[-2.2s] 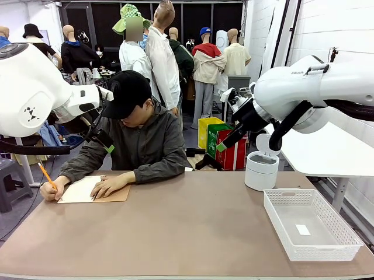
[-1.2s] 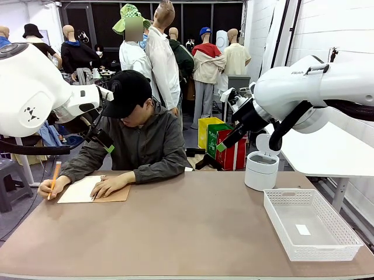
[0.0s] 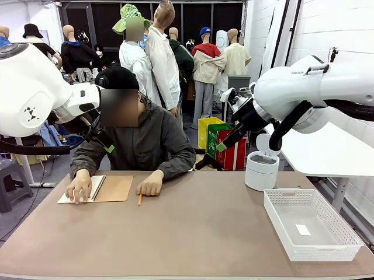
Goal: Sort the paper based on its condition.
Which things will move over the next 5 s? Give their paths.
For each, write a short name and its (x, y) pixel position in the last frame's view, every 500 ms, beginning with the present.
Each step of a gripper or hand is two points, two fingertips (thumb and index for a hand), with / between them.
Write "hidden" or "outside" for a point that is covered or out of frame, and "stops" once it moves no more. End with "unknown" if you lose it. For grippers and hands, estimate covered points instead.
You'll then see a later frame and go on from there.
white sheet of paper: (82, 189) (82, 189) (82, 188) (85, 184) (103, 167) (117, 154) (110, 157) (107, 162) (109, 161) (112, 161) (115, 160)
hand on the left: (89, 196)/(85, 202) (87, 194)/(84, 197) (88, 195)/(85, 198) (99, 187)/(95, 190) (117, 162)/(113, 167) (127, 143)/(124, 148) (111, 147)/(107, 150) (106, 151)/(102, 154) (105, 152)/(103, 156) (106, 154)/(103, 158) (107, 156)/(104, 160)
hand on the right: (138, 191)/(143, 194) (139, 192)/(144, 195) (108, 184)/(100, 198) (107, 187)/(99, 199) (107, 187)/(99, 199) (107, 187)/(99, 198) (107, 187)/(99, 198) (108, 187)/(100, 198) (110, 182)/(103, 192) (116, 171)/(112, 178) (122, 160)/(120, 163)

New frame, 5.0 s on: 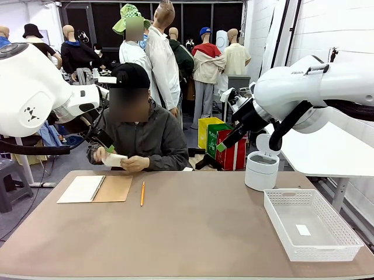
white sheet of paper: (115, 160) (116, 159) (117, 157) (116, 158) (115, 160) (136, 179) (158, 198) (180, 216) stops
orange pencil: (143, 194) (143, 194) (143, 194) (143, 194) (143, 194) (143, 194) (143, 194) (143, 194) (132, 185) (122, 175) (111, 169)
hand on the left: (107, 156)/(104, 160) (110, 156)/(109, 160) (114, 155)/(113, 160) (116, 155)/(119, 162) (107, 155)/(111, 165) (103, 160)/(105, 168) (100, 165)/(99, 171) (96, 170)/(93, 174) (102, 168)/(99, 173) (108, 167)/(104, 171) (111, 167)/(107, 172)
hand on the right: (122, 160)/(120, 163) (120, 157)/(117, 160) (117, 153)/(113, 156) (124, 147)/(115, 145) (119, 154)/(109, 163) (127, 162)/(124, 170) (135, 170)/(140, 178) (143, 177)/(155, 185) (135, 172)/(142, 179) (127, 167)/(130, 173) (119, 164)/(117, 169)
robot's right gripper: (229, 139)/(219, 149) (229, 139)/(219, 149) (229, 139)/(219, 149) (229, 139)/(219, 149) (229, 139)/(219, 149) (229, 139)/(219, 149) (229, 139)/(219, 149) (229, 139)/(219, 149) (229, 139)/(219, 150) (223, 151)/(212, 160) (209, 164)/(199, 174)

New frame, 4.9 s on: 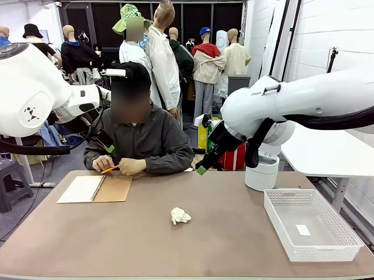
orange pencil: (114, 168) (99, 173) (84, 178) (75, 181) stops
hand on the left: (113, 165)/(109, 170) (103, 175)/(99, 179) (93, 185)/(89, 188) (87, 191)/(84, 194) stops
hand on the right: (120, 163)/(119, 167) (112, 169)/(108, 176) (103, 176)/(97, 185) (97, 181)/(90, 191) (95, 183)/(89, 194) stops
robot's right gripper: (210, 163)/(200, 173) (209, 163)/(199, 174) (206, 165)/(196, 176) (192, 175)/(183, 187) (185, 189)/(178, 202) (182, 198)/(176, 212) (181, 203)/(176, 217) (181, 205)/(176, 220) (179, 209)/(174, 223) (180, 210)/(176, 224) (180, 214)/(177, 224)

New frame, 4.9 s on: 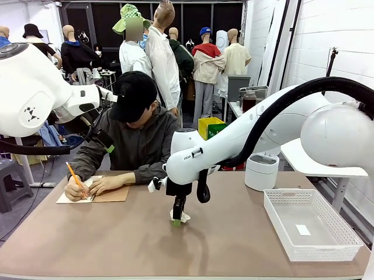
white sheet of paper: (179, 216) (180, 212) (180, 207) (207, 178) (231, 165) (235, 163) (244, 159) (257, 154) (258, 154) stops
orange pencil: (77, 180) (77, 180) (77, 180) (72, 181) (71, 180) stops
hand on the left: (88, 191)/(84, 194) (87, 191)/(84, 194) (87, 191)/(83, 194) (84, 192)/(80, 194) (83, 192)/(79, 194) (82, 192)/(78, 194) (82, 193)/(79, 195) (82, 193)/(78, 195) (79, 193)/(75, 195) stops
robot's right gripper: (181, 213)/(177, 224) (180, 217)/(178, 221) (181, 211)/(181, 213) (209, 182)/(208, 183) (238, 166)/(237, 168) (238, 166)/(237, 167) (248, 161)/(248, 162) (260, 155)/(259, 156) (261, 151)/(260, 152) (263, 153)/(262, 154) (264, 155)/(263, 156)

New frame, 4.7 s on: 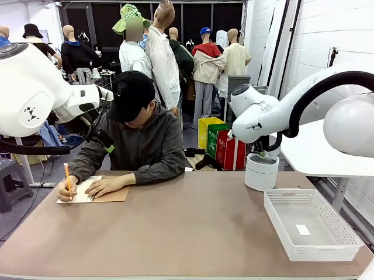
robot's right gripper: (263, 154)/(262, 156) (265, 155)/(264, 156) (266, 150)/(261, 159) (266, 145)/(258, 160) (266, 144)/(257, 158) (266, 144)/(257, 159) (266, 144)/(257, 159) (259, 140)/(251, 154) (243, 133)/(233, 146) (232, 140)/(222, 153) (231, 141)/(222, 154)

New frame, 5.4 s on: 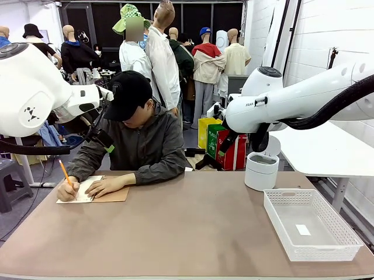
robot's right gripper: (230, 142)/(220, 154) (220, 142)/(208, 151) (217, 137)/(204, 147) stops

